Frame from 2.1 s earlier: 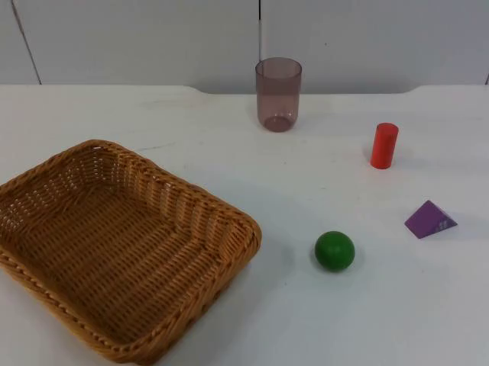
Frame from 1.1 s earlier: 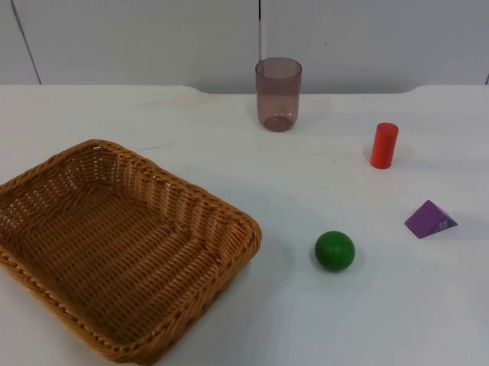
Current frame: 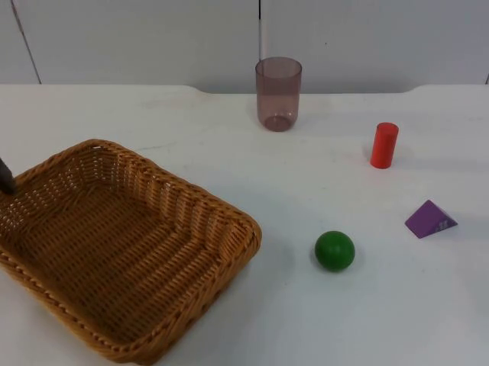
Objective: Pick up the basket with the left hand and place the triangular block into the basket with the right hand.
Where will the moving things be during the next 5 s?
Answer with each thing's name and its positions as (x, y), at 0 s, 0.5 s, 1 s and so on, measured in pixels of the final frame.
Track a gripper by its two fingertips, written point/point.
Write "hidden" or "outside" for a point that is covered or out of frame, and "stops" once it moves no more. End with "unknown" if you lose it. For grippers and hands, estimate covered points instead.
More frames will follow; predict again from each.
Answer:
brown wicker basket: (115, 246) (115, 246) (115, 246) (115, 245) (106, 220) (72, 184) (52, 225) (77, 265) (86, 279) stops
left gripper: (13, 191)/(0, 225) (50, 232)/(6, 272) (61, 250)/(18, 292) (64, 268)/(29, 301) (37, 255)/(23, 266) (0, 204)/(0, 215) outside outside (11, 282)/(0, 285) stops

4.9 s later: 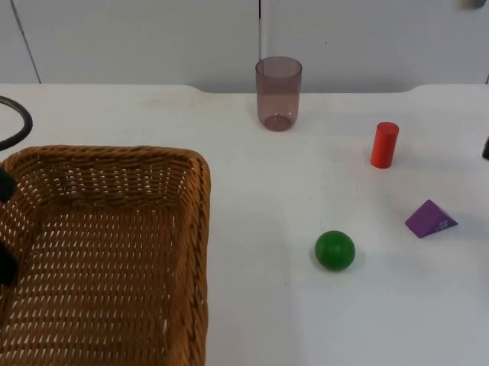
brown wicker basket: (87, 279) (89, 279) (91, 277) (95, 276) (97, 275) stops
purple triangular block: (430, 220) (430, 220) (430, 220) (430, 220) (430, 220) (431, 216) (438, 200) (444, 183) (460, 150) (470, 129) (453, 135)
left gripper: (11, 282)/(0, 285) (14, 283)/(0, 286) (15, 281)/(0, 284) (18, 281)/(0, 284) (20, 281)/(0, 284) (21, 281)/(0, 284) stops
right gripper: (484, 156)/(487, 225) (443, 143)/(468, 216) (442, 151)/(487, 221) (430, 155)/(484, 226) (424, 174)/(478, 241) (420, 190)/(467, 247) (429, 181)/(464, 225) (438, 171)/(460, 203) (458, 143)/(467, 167) (474, 121)/(460, 139) (454, 127)/(442, 145)

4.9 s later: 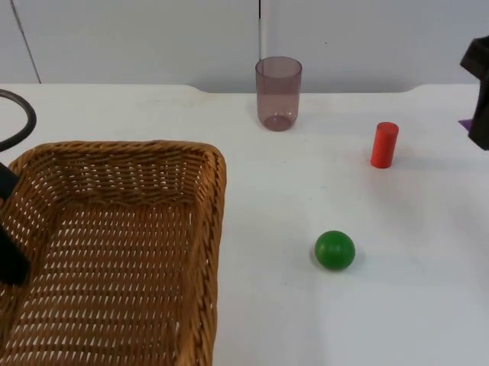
brown wicker basket: (100, 274) (101, 272) (102, 271) (105, 267) (105, 265) (105, 262) (113, 253) (135, 236) (136, 241) (137, 245) (138, 249)
purple triangular block: (487, 134) (307, 136) (154, 156) (143, 224) (141, 230) (140, 229) (149, 220) (174, 202) (176, 206) (177, 211) (178, 214)
left gripper: (24, 281)/(0, 284) (25, 279)/(0, 282) (27, 277)/(0, 280) (31, 272)/(2, 274) (32, 272)/(2, 274) (32, 268)/(2, 270) (49, 253)/(13, 253) (92, 226)/(41, 218) outside outside outside
right gripper: (487, 126)/(479, 145) (312, 131)/(295, 147) (162, 153)/(141, 167) (152, 219)/(134, 234) (183, 63)/(163, 78) outside outside outside outside outside outside

